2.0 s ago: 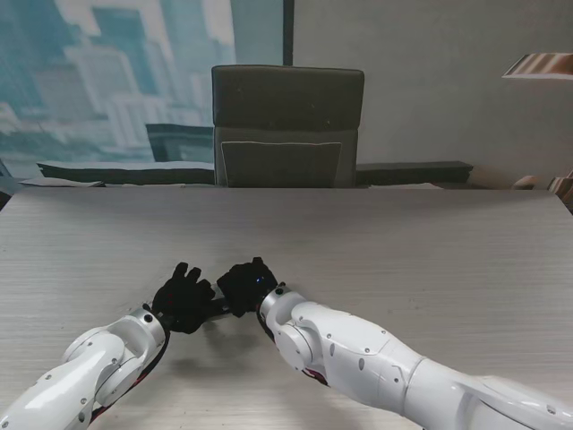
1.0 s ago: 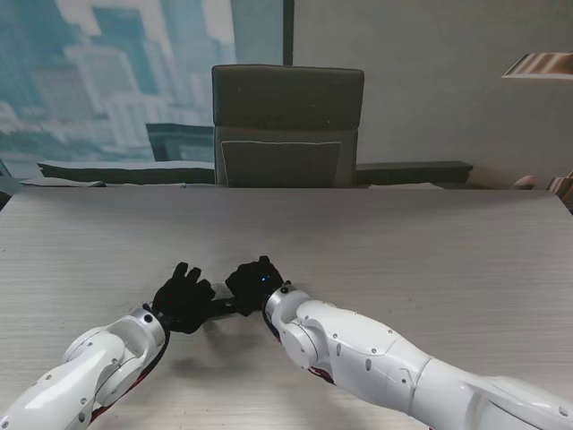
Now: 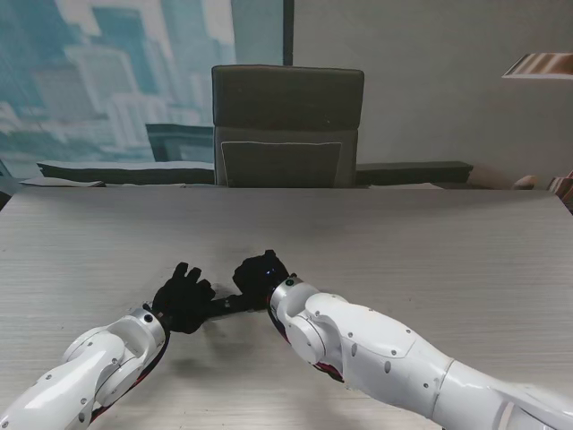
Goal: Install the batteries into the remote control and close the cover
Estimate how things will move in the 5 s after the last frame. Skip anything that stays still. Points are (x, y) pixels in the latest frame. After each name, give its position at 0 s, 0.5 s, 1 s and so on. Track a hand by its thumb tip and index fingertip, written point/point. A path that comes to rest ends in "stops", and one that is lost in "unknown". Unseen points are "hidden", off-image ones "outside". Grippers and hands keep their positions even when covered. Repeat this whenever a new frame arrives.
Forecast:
right robot hand: (247, 301)/(237, 283) (246, 300)/(241, 287) (244, 300)/(239, 287) (243, 300)/(238, 288) (243, 300)/(238, 288) (240, 299)/(237, 286) (241, 299)/(242, 285) (243, 297)/(246, 284) (239, 297)/(241, 285) stops

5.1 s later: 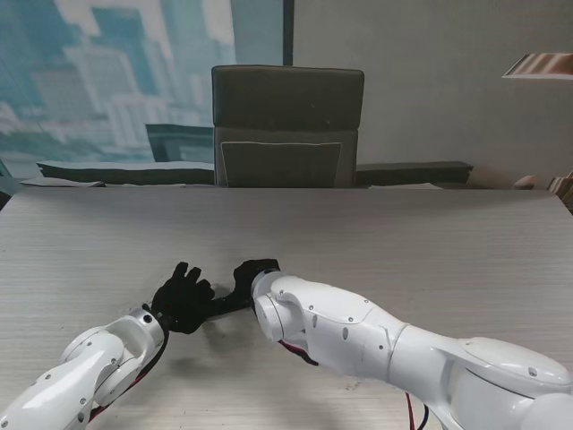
right robot hand: (235, 297)/(237, 283) (239, 297)/(242, 282) (243, 297)/(248, 281) (247, 297)/(253, 280) (254, 295)/(254, 279) (264, 293)/(257, 283) (266, 294)/(259, 276) (265, 295)/(257, 276) (267, 295)/(257, 280) (267, 296)/(258, 290) (262, 295)/(252, 295)

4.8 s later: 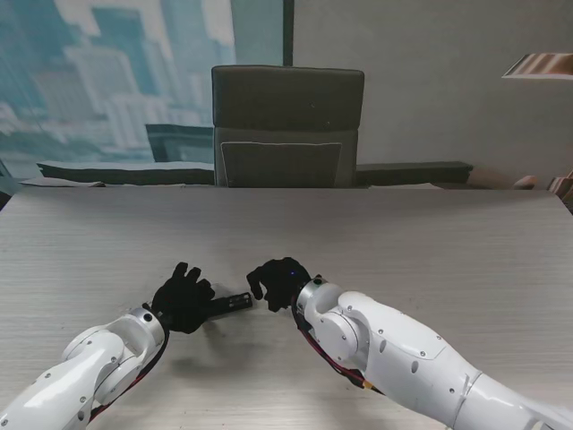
black battery cover: (274, 294) (257, 292) (240, 290) (238, 289) (237, 288) (239, 288) (236, 285) (238, 285) (246, 288) (248, 291) (249, 292)
right robot hand: (268, 297)/(259, 297) (251, 293)/(239, 291) (233, 290)/(219, 285) (233, 292)/(214, 282) (232, 291)/(216, 276) (234, 290)/(223, 277) (232, 287)/(223, 273) (234, 288)/(228, 274) (242, 289)/(238, 279) stops

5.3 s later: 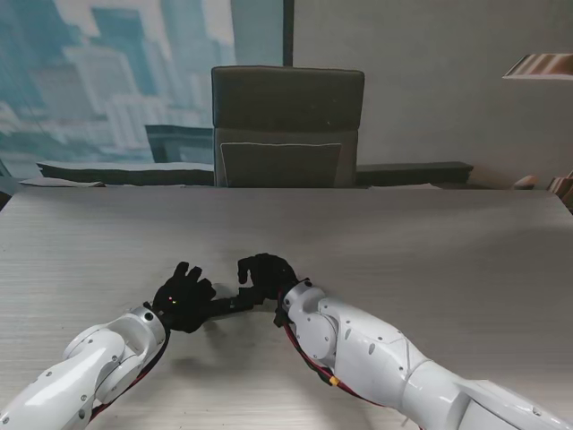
black battery cover: (249, 293) (244, 287) (243, 286) (242, 289) (240, 292) (238, 294) stops
right robot hand: (244, 294)/(243, 281) (240, 288)/(238, 273) (238, 288)/(237, 275) (238, 289)/(237, 280) (235, 293)/(236, 283) (237, 295)/(234, 285) (249, 301)/(237, 290) (249, 300)/(243, 287) (241, 287)/(256, 274) stops

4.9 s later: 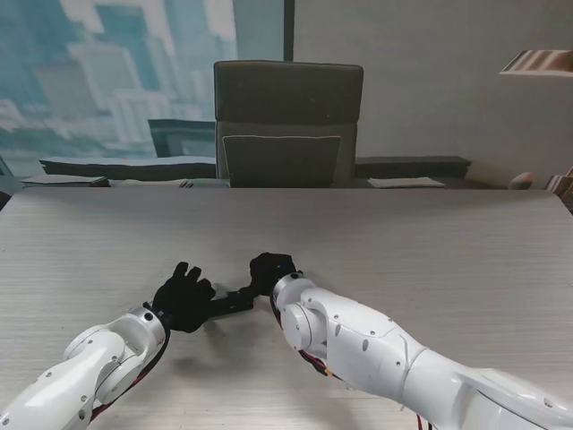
right robot hand: (241, 292)/(253, 276) (242, 293)/(252, 276) (242, 293)/(252, 276) (241, 292)/(254, 277) (240, 292)/(256, 278) (238, 292)/(253, 278) (239, 295)/(249, 278) (246, 298)/(249, 280) (251, 301)/(251, 283) (250, 299)/(245, 283) (246, 301)/(241, 284)

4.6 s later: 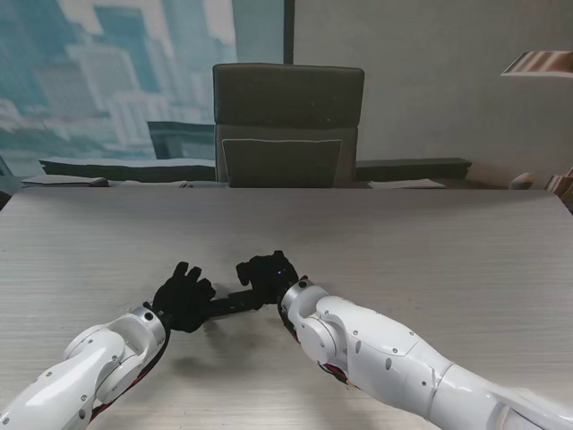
right robot hand: (250, 298)/(244, 283) (245, 302)/(240, 285) (240, 305)/(235, 287) (237, 310)/(233, 288) (236, 311)/(236, 289) (234, 305)/(239, 289) (233, 299)/(238, 289) (236, 300)/(241, 287) (242, 298)/(248, 284) (245, 298)/(250, 283) (247, 302)/(249, 282)

